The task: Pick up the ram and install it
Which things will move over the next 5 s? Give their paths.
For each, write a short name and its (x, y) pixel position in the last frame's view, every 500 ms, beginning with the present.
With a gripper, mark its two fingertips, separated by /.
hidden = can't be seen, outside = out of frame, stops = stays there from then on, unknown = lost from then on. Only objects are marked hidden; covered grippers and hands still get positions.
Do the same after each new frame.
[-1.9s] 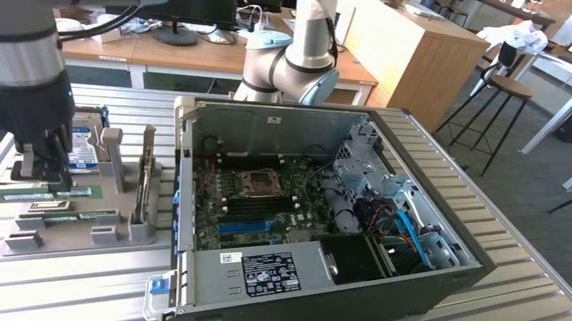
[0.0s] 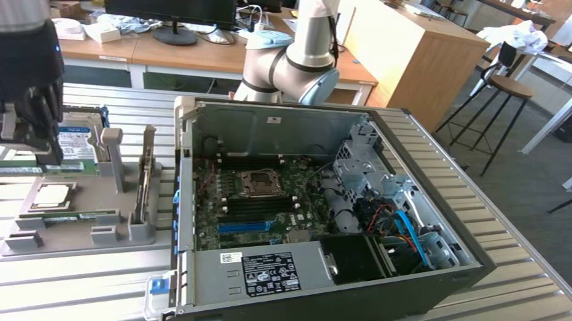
green RAM stick: (36, 168) (34, 162) (32, 157) (30, 151) (28, 146) (26, 141) (26, 140) (25, 139) (24, 136) (28, 135) (32, 134)
black robot gripper: (49, 165)/(51, 161) (47, 159)/(49, 156) (45, 154)/(47, 150) (42, 148)/(45, 144) (40, 142)/(43, 139) (38, 137)/(41, 134) (38, 136)/(40, 133) (37, 135)/(40, 132) (36, 133)/(39, 129) (41, 131)/(44, 128) (47, 131)/(50, 127)

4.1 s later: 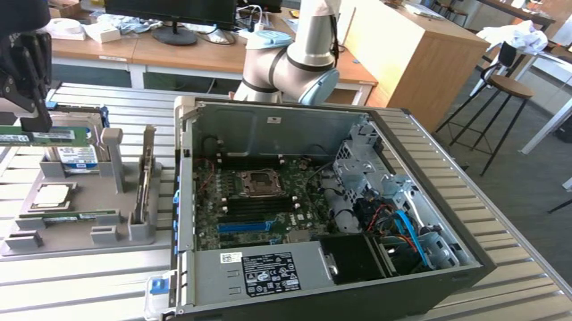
green RAM stick: (24, 136) (29, 135) (33, 134) (39, 134) (49, 134) (60, 134) (74, 134) (89, 134) (100, 135) (111, 136) (122, 136)
black robot gripper: (36, 132)/(38, 128) (42, 131)/(45, 128) (48, 130)/(51, 127) (55, 130)/(58, 127) (67, 130)/(69, 127) (79, 130)/(82, 127) (93, 131)/(96, 127) (108, 131)/(110, 128) (120, 132)/(121, 128) (131, 132)/(133, 129) (142, 132)/(144, 129)

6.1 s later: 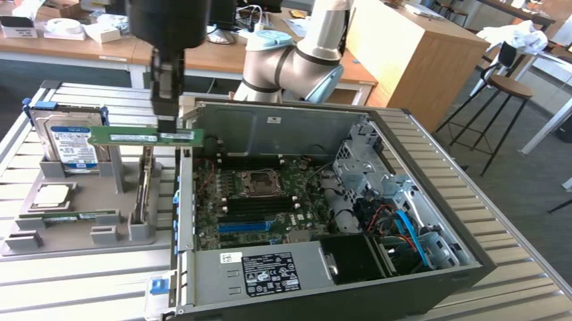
green RAM stick: (147, 136) (163, 137) (180, 137) (197, 138) (214, 138) (230, 139) (242, 139) (250, 139) (259, 140) (267, 140) (267, 142)
black robot gripper: (166, 133)/(168, 129) (183, 134)/(185, 130) (200, 134)/(201, 131) (217, 135)/(218, 131) (234, 136)/(234, 132) (249, 136)/(249, 133) (261, 137)/(261, 133) (270, 137)/(269, 133) (278, 137)/(278, 133) (287, 137)/(286, 134) (286, 140)/(285, 136)

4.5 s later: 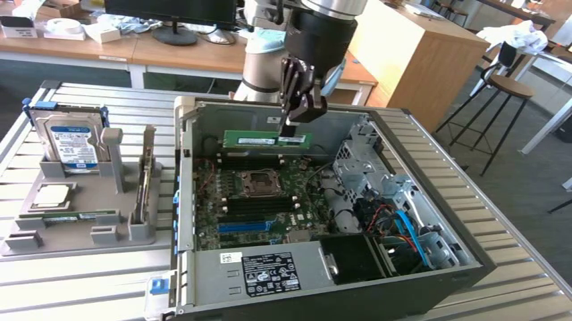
green RAM stick: (267, 140) (267, 142) (266, 145) (265, 150) (266, 150) (270, 151) stops
black robot gripper: (287, 137)/(286, 134) (286, 140)/(285, 136) (285, 143)/(285, 139) (284, 147)/(283, 144) (285, 148)/(284, 144) (289, 148)/(288, 145) (295, 149)/(294, 145) (294, 147)/(293, 143) (292, 143)/(291, 139) (291, 145)/(291, 142) (291, 148)/(290, 144)

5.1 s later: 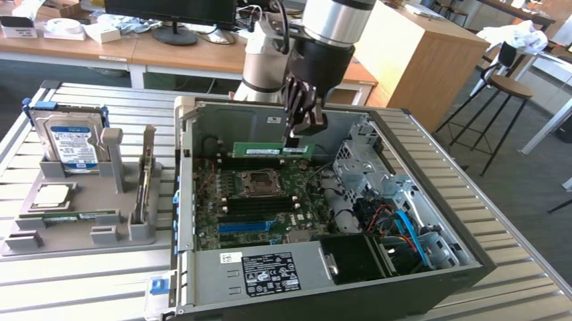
green RAM stick: (273, 150) (272, 154) (271, 158) (271, 159) (275, 160) (279, 160) (279, 160) (279, 161) (278, 162) (277, 164) (277, 167)
black robot gripper: (290, 148)/(290, 144) (289, 151)/(289, 148) (289, 155)/(288, 152) (289, 157)/(288, 153) (292, 157)/(291, 154) (296, 158)/(295, 154) (296, 158)/(295, 154) (296, 158)/(295, 154) (295, 159)/(294, 156) (294, 162)/(294, 158) (294, 165)/(293, 161)

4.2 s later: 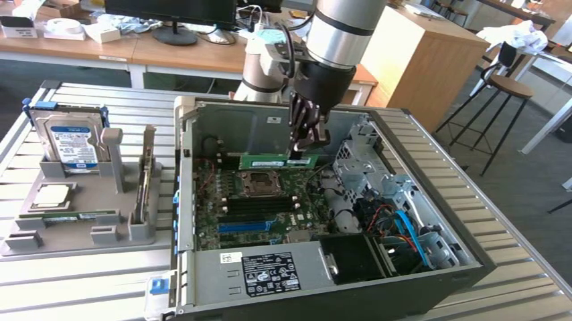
green RAM stick: (278, 162) (277, 166) (276, 169) (276, 172) (275, 175) (274, 178) (272, 181) (271, 185) stops
black robot gripper: (295, 160)/(294, 156) (294, 163)/(293, 159) (293, 166)/(292, 163) (292, 169)/(291, 166) (291, 173)/(290, 169) (290, 176)/(289, 172) (288, 179)/(287, 176) (287, 183)/(286, 179) stops

